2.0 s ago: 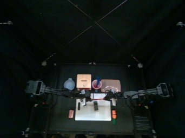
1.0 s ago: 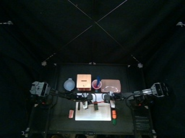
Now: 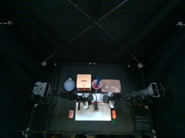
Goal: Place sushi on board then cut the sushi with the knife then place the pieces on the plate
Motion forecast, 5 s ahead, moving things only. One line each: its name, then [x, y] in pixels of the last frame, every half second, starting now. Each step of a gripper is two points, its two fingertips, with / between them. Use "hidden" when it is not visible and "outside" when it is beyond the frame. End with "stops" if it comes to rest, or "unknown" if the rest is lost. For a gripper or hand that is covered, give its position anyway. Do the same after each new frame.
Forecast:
dark green sushi piece: [95, 103] [95, 101] [95, 99] stops

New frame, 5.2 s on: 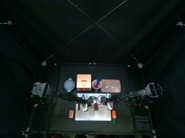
red knife: [97, 105] [97, 105] [97, 105] [98, 105] [98, 107] [98, 107] [98, 107] [97, 108] [97, 109] [97, 109] [97, 111]
robot's left gripper: [91, 103]/[91, 106] [91, 103]/[91, 106] [91, 101]/[91, 104] [92, 102]/[91, 105] [91, 106]/[91, 109] [92, 106]/[91, 110] [91, 106]/[91, 110] [91, 107]/[91, 110] [91, 107]/[91, 110] [90, 107]/[90, 111] [90, 109]/[90, 112]
robot's right gripper: [105, 105]/[105, 103] [106, 105]/[106, 104] [106, 103]/[106, 102] [105, 104]/[105, 103] [106, 108]/[106, 106] [106, 107]/[106, 106] [106, 107]/[106, 106] [106, 108]/[106, 107] [107, 110]/[107, 109] [107, 111]/[107, 110] [107, 113]/[107, 111]

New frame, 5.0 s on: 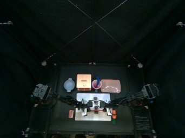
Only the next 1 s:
red knife: [97, 111] [101, 111] [103, 111]
robot's left gripper: [90, 109]/[90, 112] [90, 107]/[89, 112] [89, 103]/[89, 109]
robot's right gripper: [107, 113]/[107, 111] [108, 112]/[108, 111] [116, 110]/[115, 108]

